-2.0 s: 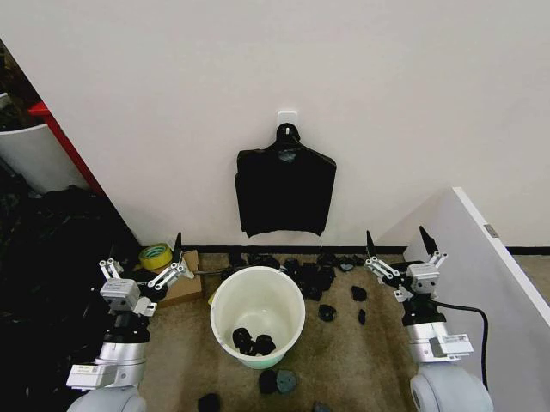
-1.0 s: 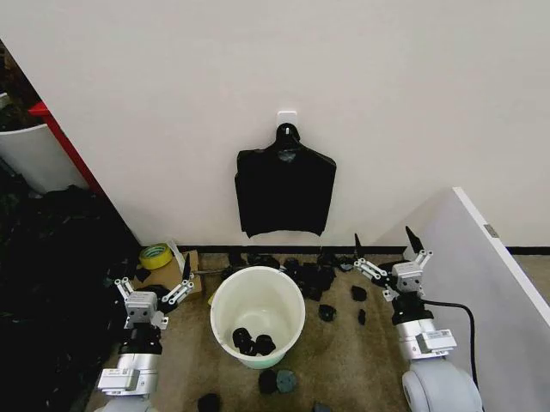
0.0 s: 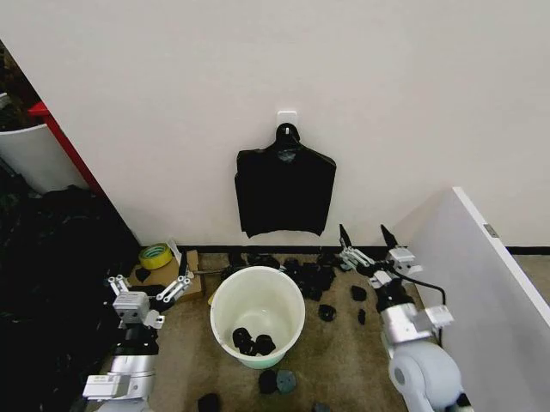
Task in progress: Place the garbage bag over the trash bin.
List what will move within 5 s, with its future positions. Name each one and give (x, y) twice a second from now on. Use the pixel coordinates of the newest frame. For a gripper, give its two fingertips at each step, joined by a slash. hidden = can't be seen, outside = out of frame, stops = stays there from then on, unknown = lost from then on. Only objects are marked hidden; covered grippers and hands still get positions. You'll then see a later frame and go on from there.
black garbage bag: (285, 187) (285, 187) (285, 187) (285, 187) (285, 188) (285, 189) (281, 190) (279, 196) stops
robot's left gripper: (138, 250)/(186, 252) (119, 250)/(169, 248) (116, 252)/(166, 249) (115, 253)/(165, 250) (117, 255)/(166, 252) (119, 257)/(168, 255) (115, 257)/(164, 253) (111, 252)/(161, 249) stops
robot's right gripper: (383, 227)/(347, 229) (324, 192)/(303, 187) (298, 167)/(286, 156) (295, 163)/(286, 154) (293, 155)/(288, 150) (290, 154)/(290, 153) (277, 183)/(277, 183) (270, 245)/(270, 245) (271, 282)/(271, 282) (282, 256)/(280, 258) (300, 234)/(290, 230)

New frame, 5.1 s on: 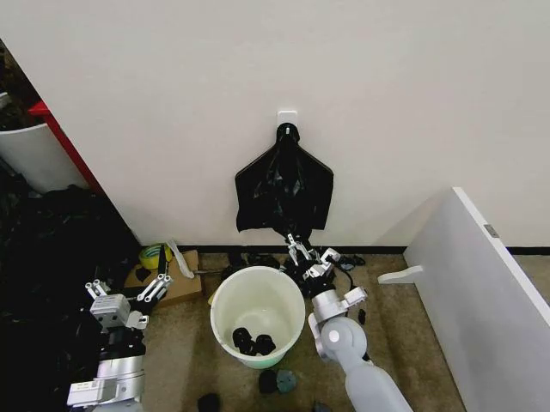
robot's right gripper: (299, 233)/(288, 227) (315, 240)/(303, 228) (309, 232)/(298, 221) (296, 228)/(291, 225) (294, 251)/(294, 251) (294, 266)/(294, 266) (305, 255)/(299, 258) (330, 245)/(304, 254) (310, 217)/(281, 241) (315, 214)/(295, 236) (351, 201)/(326, 221)

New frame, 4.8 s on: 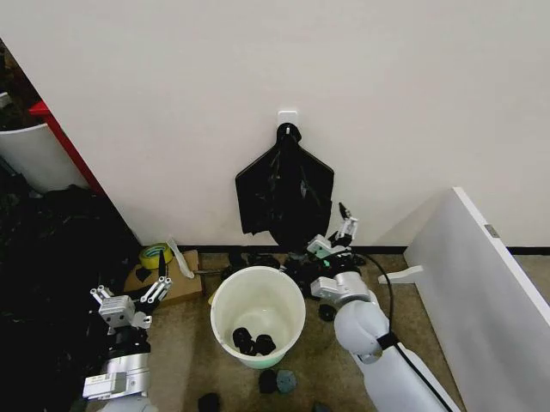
black garbage bag: (290, 199) (291, 200) (292, 200) (289, 198) (284, 197) (279, 197) (278, 198) (283, 197) (274, 198) (255, 207) (244, 227)
robot's left gripper: (112, 260)/(160, 253) (111, 258)/(161, 252) (110, 257)/(160, 252) (114, 258)/(163, 253) (130, 227)/(177, 229) (193, 189)/(226, 216) (220, 174)/(238, 206) (238, 182)/(246, 198) (234, 191)/(234, 192) (190, 200)/(190, 200) (178, 189)/(178, 189)
robot's right gripper: (341, 205)/(319, 225) (356, 198)/(328, 216) (349, 200)/(324, 211) (327, 215)/(322, 217) (310, 213)/(310, 213) (295, 206)/(295, 206) (294, 204)/(294, 204) (297, 205)/(297, 205) (298, 207)/(298, 207) (303, 245)/(303, 245) (301, 241)/(300, 241)

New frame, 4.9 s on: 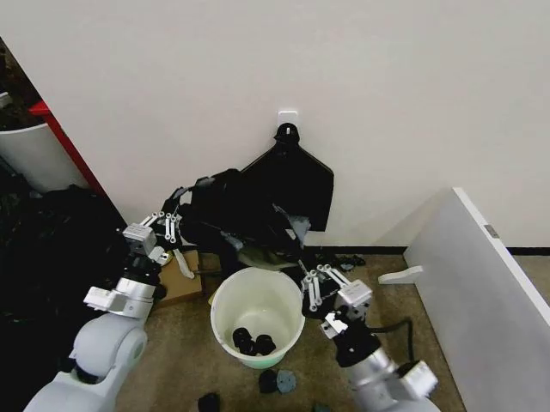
black garbage bag: (242, 225) (253, 244) (261, 264) (260, 287) (258, 304) (255, 317) (257, 331) (256, 336) stops
robot's left gripper: (177, 191)/(177, 191) (189, 190)/(189, 190) (202, 219)/(202, 219) (212, 262)/(212, 262) (216, 288)/(216, 288) (194, 311)/(194, 311) (200, 345)/(200, 345) (198, 357)/(198, 357) (196, 357)/(196, 357) (195, 358)/(195, 358) (193, 360)/(195, 361)
robot's right gripper: (298, 243)/(298, 243) (315, 238)/(315, 238) (313, 250)/(313, 250) (307, 286)/(307, 286) (298, 330)/(298, 330) (300, 362)/(300, 362) (307, 362)/(307, 362) (314, 357)/(314, 357) (314, 351)/(314, 351) (311, 345)/(311, 345) (307, 346)/(304, 352)

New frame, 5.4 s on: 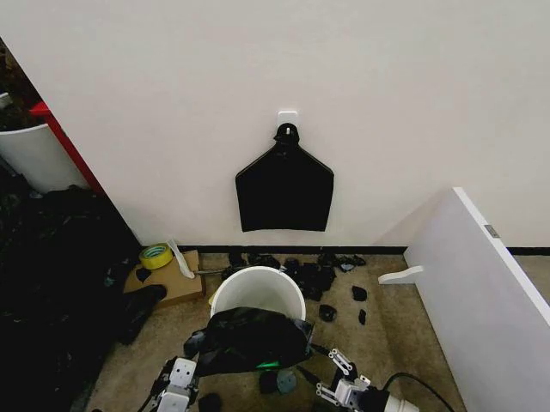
black garbage bag: (252, 341) (257, 335) (256, 336) (256, 336) (256, 336) (256, 336) (254, 336) (259, 324) (271, 315) (283, 313) (289, 318)
white and green trash bin: (258, 316) (258, 316) (258, 316) (258, 316) (258, 316) (258, 316) (257, 315) (270, 306) (289, 303) (304, 307) (308, 312)
robot's left gripper: (176, 360)/(193, 364) (157, 361)/(196, 371) (162, 345)/(204, 353) (180, 274)/(223, 272) (142, 253)/(180, 240) (145, 254)/(183, 241) (145, 260)/(183, 247) (141, 265)/(180, 250) (145, 270)/(183, 256) (141, 277)/(180, 262) (151, 281)/(188, 267)
robot's right gripper: (308, 348)/(300, 369) (309, 351)/(296, 392) (320, 353)/(317, 402) (325, 254)/(299, 272) (291, 245)/(273, 267) (282, 259)/(270, 278) (277, 273)/(273, 279) (298, 285)/(297, 286) (340, 307)/(339, 307) (343, 309)/(340, 307) (343, 283)/(321, 277)

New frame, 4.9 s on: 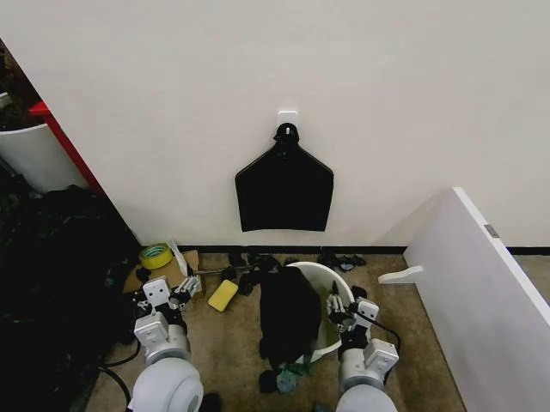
black garbage bag: (290, 318) (289, 318) (289, 318) (290, 318) (290, 318) (290, 318) (290, 318) (286, 315) (276, 301) (280, 280) (274, 271)
white and green trash bin: (308, 312) (309, 312) (309, 312) (309, 312) (309, 312) (309, 312) (309, 312) (300, 313) (276, 308) (277, 297) (271, 282)
robot's left gripper: (149, 280)/(187, 266) (163, 294)/(200, 282) (170, 299)/(206, 288) (199, 290)/(233, 283) (254, 308)/(286, 307) (256, 302)/(286, 302) (265, 304)/(280, 305) (259, 306)/(260, 306) (234, 293)/(234, 293) (228, 271)/(228, 271) (239, 254)/(239, 254)
robot's right gripper: (353, 290)/(335, 283) (318, 288)/(286, 299) (313, 287)/(298, 292) (311, 287)/(311, 287) (313, 288)/(313, 288) (311, 288)/(311, 288) (310, 289)/(310, 289) (310, 288)/(309, 288) (316, 278)/(316, 278) (335, 278)/(335, 278) (297, 293)/(297, 293)

